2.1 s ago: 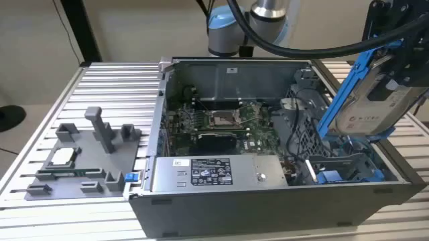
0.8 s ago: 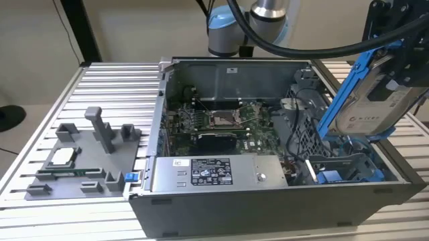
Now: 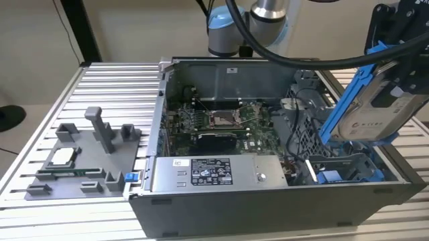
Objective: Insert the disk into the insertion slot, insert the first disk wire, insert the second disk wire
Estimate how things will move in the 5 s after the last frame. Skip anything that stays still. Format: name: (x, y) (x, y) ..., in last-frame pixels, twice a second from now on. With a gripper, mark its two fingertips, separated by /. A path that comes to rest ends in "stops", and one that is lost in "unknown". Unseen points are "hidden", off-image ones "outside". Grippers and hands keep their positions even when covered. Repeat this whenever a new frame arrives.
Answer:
hard disk in blue caddy: (377, 100) (375, 106) (374, 112) (374, 116) (374, 118) (374, 119) (372, 124) (369, 128) (366, 132) (364, 133) (363, 134)
gripper: (374, 100)/(374, 100) (371, 106)/(371, 106) (370, 112)/(370, 112) (369, 117)/(369, 117) (369, 120)/(369, 120) (369, 120)/(369, 120) (366, 124)/(366, 124) (363, 129)/(363, 129) (361, 133)/(361, 133) stops

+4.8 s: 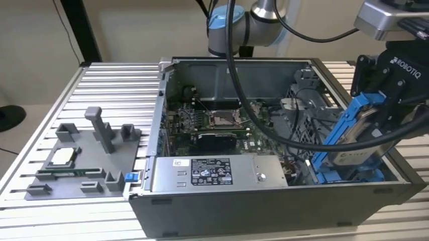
hard disk in blue caddy: (363, 135) (362, 134) (361, 135) (359, 137) (357, 141) (354, 143) (353, 145) (353, 145) (353, 145) (353, 145) (345, 156)
gripper: (359, 135)/(359, 135) (358, 134)/(358, 134) (357, 134)/(357, 134) (355, 136)/(355, 136) (352, 140)/(352, 140) (349, 143)/(349, 143) (348, 144)/(348, 144) (348, 144)/(348, 144) (348, 144)/(348, 144) (348, 144)/(348, 144) (338, 120)/(369, 161)

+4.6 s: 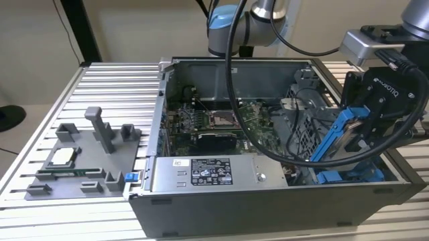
hard disk in blue caddy: (353, 145) (343, 159) (333, 174) (329, 179) stops
gripper: (344, 135)/(356, 151) (338, 120)/(369, 161) (338, 120)/(369, 161) (339, 118)/(370, 160) (344, 110)/(376, 152) (344, 108)/(377, 148) (342, 103)/(373, 142) (341, 105)/(372, 141) (337, 104)/(367, 139) stops

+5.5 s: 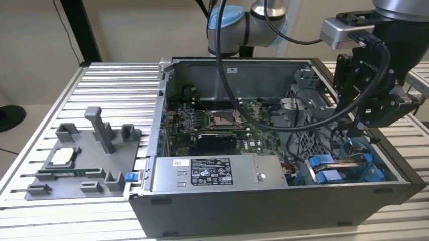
gripper: (336, 105)/(365, 140) (335, 106)/(366, 140) (335, 106)/(365, 141) (335, 106)/(366, 141) (336, 106)/(367, 141) (336, 106)/(367, 141) (336, 106)/(367, 141) (337, 106)/(368, 141) (337, 107)/(368, 141) (349, 128)/(349, 128) (348, 129)/(348, 129)

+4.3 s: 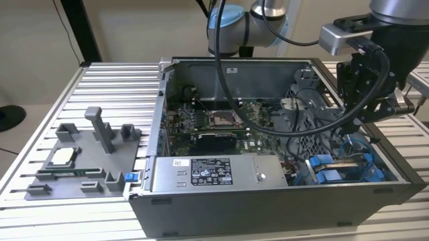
gripper: (348, 128)/(348, 128) (349, 128)/(349, 128) (349, 130)/(349, 130) (351, 135)/(351, 135) (355, 139)/(355, 139) (360, 143)/(360, 143) (362, 144)/(362, 144) stops

